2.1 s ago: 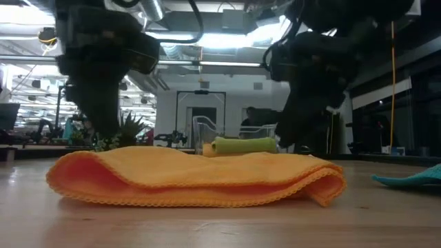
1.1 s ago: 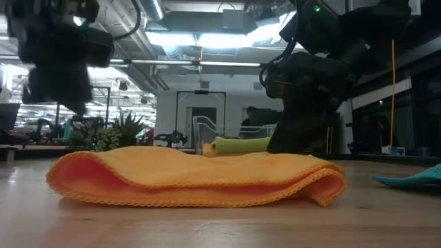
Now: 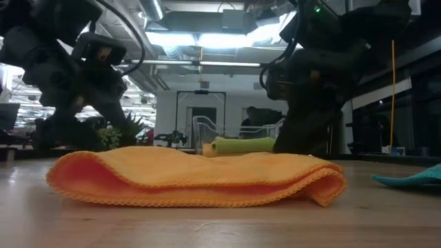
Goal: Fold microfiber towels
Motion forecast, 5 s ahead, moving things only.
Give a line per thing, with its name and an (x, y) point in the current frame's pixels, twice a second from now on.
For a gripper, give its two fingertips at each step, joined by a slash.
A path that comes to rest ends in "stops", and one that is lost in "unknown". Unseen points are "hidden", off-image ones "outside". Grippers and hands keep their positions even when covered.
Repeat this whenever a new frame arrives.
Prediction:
orange microfiber towel: (195, 177) (195, 177) (195, 177) (182, 179) (169, 181) (164, 182) (159, 181) (158, 177) (137, 160) (135, 132) (138, 128)
robot's left gripper: (109, 156)/(126, 129) (131, 172)/(151, 147) (131, 173)/(151, 148) (126, 178)/(143, 155) (97, 185)/(110, 159) (99, 186)/(111, 163) (97, 186)/(108, 166) (93, 178)/(93, 177) (96, 128)/(96, 128) (97, 99)/(97, 99) (92, 99)/(92, 99)
robot's right gripper: (276, 153)/(279, 166) (274, 146)/(279, 164) (247, 153)/(257, 174) (222, 160)/(233, 179) (224, 164)/(235, 181) (225, 163)/(234, 181) (199, 168)/(205, 177) (200, 171)/(201, 172) (175, 143)/(175, 143) (174, 107)/(174, 107) (177, 94)/(177, 93)

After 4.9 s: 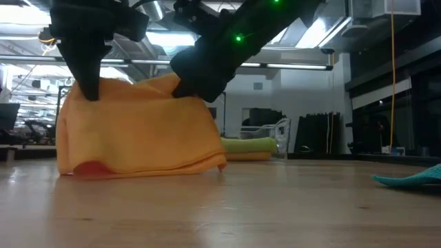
orange microfiber towel: (139, 130) (137, 127) (141, 143) (139, 156) stops
robot's left gripper: (91, 100)/(91, 100) (96, 86)/(96, 86) (104, 84)/(106, 89) (53, 79)/(54, 84) (61, 60)/(63, 60) (103, 53)/(106, 49) (124, 37)/(130, 29) (162, 19)/outside (151, 16)/outside (152, 21)/outside (146, 58)/(139, 36)
robot's right gripper: (176, 95)/(176, 95) (176, 90)/(177, 89) (177, 93)/(187, 86) (281, 96)/(276, 89) (303, 82)/(293, 89) (260, 92)/(254, 98) (212, 107)/(211, 108) (198, 153)/(197, 144) (205, 164)/(203, 151) (201, 170)/(202, 153) (202, 164)/(202, 156)

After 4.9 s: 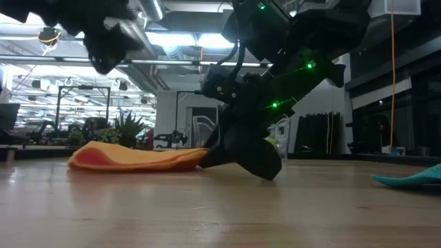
orange microfiber towel: (141, 158) (141, 158) (141, 158) (141, 159) (141, 159) (142, 159) (158, 143) (193, 108) (231, 70) (248, 39) (195, 78)
robot's left gripper: (144, 47)/(137, 22) (135, 89)/(120, 82) (110, 134)/(93, 134) (107, 166)/(86, 184) (101, 170)/(87, 184) (93, 177)/(89, 181) (113, 141)/(113, 141) (149, 19)/(149, 19) outside outside outside
robot's right gripper: (201, 166)/(202, 154) (203, 161)/(203, 161) (205, 166)/(205, 166) (205, 167)/(205, 166) (205, 169)/(205, 168) (204, 169)/(204, 168) (213, 128)/(213, 127) (239, 27)/(239, 28) outside outside outside

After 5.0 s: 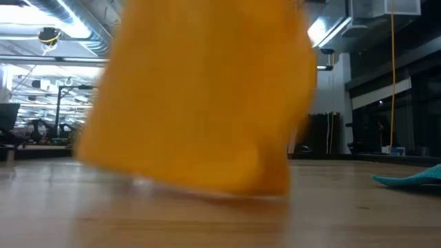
orange microfiber towel: (200, 90) (204, 122) (207, 145) (206, 141) (210, 146) (211, 154) (203, 159) (203, 160) stops
robot's left gripper: outside (179, 65)/(179, 65) (168, 106)/(168, 106) (167, 93)/(167, 93) (148, 124)/(148, 124) (138, 134)/(138, 134) (120, 138)/(116, 136) (90, 87)/(80, 89) (75, 81)/(66, 86) (109, 133)/(109, 131) (117, 157)/(115, 151)
robot's right gripper: outside (238, 73)/(238, 73) (232, 107)/(232, 107) (247, 127)/(247, 127) (277, 134)/(277, 134) (298, 158)/(296, 158) (333, 168)/(310, 165) (337, 127)/(310, 127) (249, 98)/(239, 106) (174, 137)/(176, 139) (171, 177)/(174, 175)

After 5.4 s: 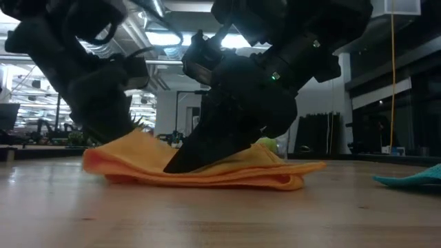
orange microfiber towel: (200, 165) (212, 166) (212, 166) (214, 167) (219, 169) (219, 169) (220, 169) (219, 169) (216, 170) (218, 171) (222, 171)
robot's left gripper: (139, 159)/(143, 158) (117, 139)/(121, 138) (174, 85)/(180, 74) (203, 128)/(213, 121) (172, 172)/(181, 173) (138, 156)/(141, 162) (154, 79)/(158, 69) (149, 98)/(158, 84) (101, 136)/(113, 124) (114, 162)/(129, 147) (152, 171)/(166, 157)
robot's right gripper: (168, 176)/(172, 174) (176, 162)/(179, 161) (224, 110)/(227, 110) (215, 136)/(223, 138) (224, 173)/(232, 171) (224, 173)/(232, 171) (215, 91)/(222, 95) (251, 148)/(258, 155) (269, 162)/(275, 172) (269, 163)/(274, 172) (266, 162)/(271, 171)

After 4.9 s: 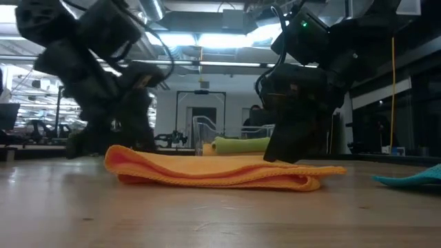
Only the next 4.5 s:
orange microfiber towel: (220, 171) (230, 170) (228, 170) (214, 166) (201, 156) (197, 154) (196, 161) (192, 165) (185, 168) (179, 170)
robot's left gripper: (139, 174)/(154, 160) (156, 182)/(170, 167) (158, 181)/(169, 170) (161, 176)/(161, 176) (170, 133)/(170, 133) (161, 135)/(163, 133) (157, 129)/(164, 124) (154, 109)/(162, 96) (144, 102)/(151, 85) (137, 101)/(142, 83)
robot's right gripper: (266, 162)/(272, 171) (264, 162)/(269, 170) (261, 176)/(266, 183) (261, 172)/(261, 172) (240, 148)/(240, 148) (239, 144)/(243, 144) (237, 137)/(243, 138) (236, 121)/(242, 123) (243, 162)/(248, 161) (263, 147)/(257, 159)

